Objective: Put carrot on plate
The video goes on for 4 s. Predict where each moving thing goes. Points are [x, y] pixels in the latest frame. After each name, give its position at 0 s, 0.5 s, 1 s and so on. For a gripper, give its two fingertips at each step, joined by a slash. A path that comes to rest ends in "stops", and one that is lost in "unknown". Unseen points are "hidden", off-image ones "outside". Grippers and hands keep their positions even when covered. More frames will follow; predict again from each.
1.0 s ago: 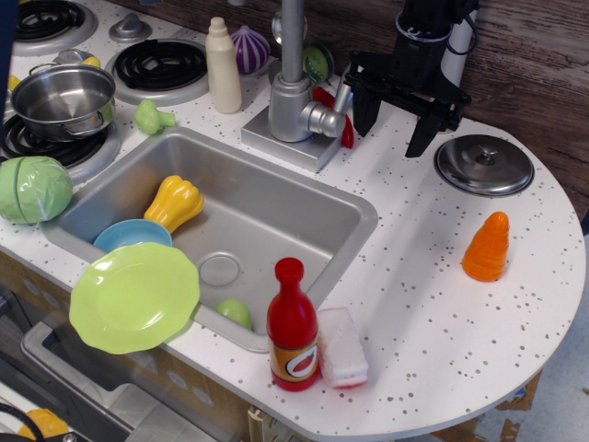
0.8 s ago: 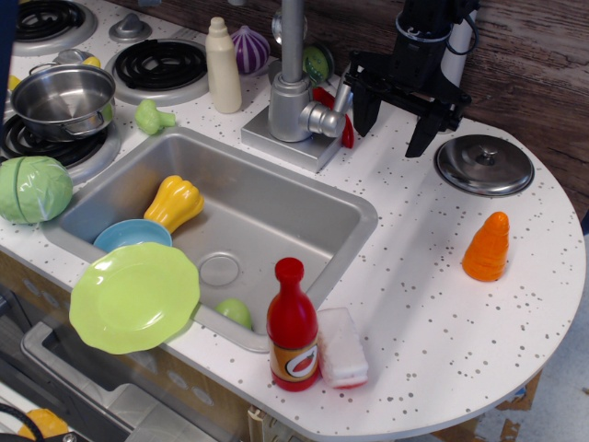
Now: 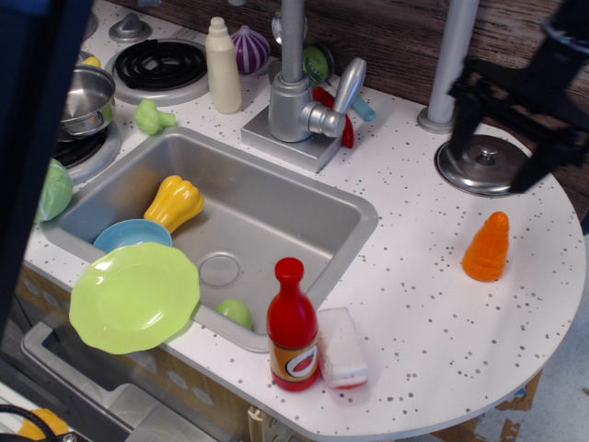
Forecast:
orange toy carrot: [487, 250] [487, 250] [487, 250] [484, 247] [443, 241] [343, 229] [244, 217] [163, 216] [153, 262]
black robot gripper: [455, 156]/[515, 192] [473, 195]/[532, 228] [468, 220]/[526, 253] [462, 237]/[509, 262] [418, 242]/[458, 263] [317, 230]/[359, 252] [215, 218]/[260, 240] [133, 218]/[179, 240] [124, 267]/[167, 285]

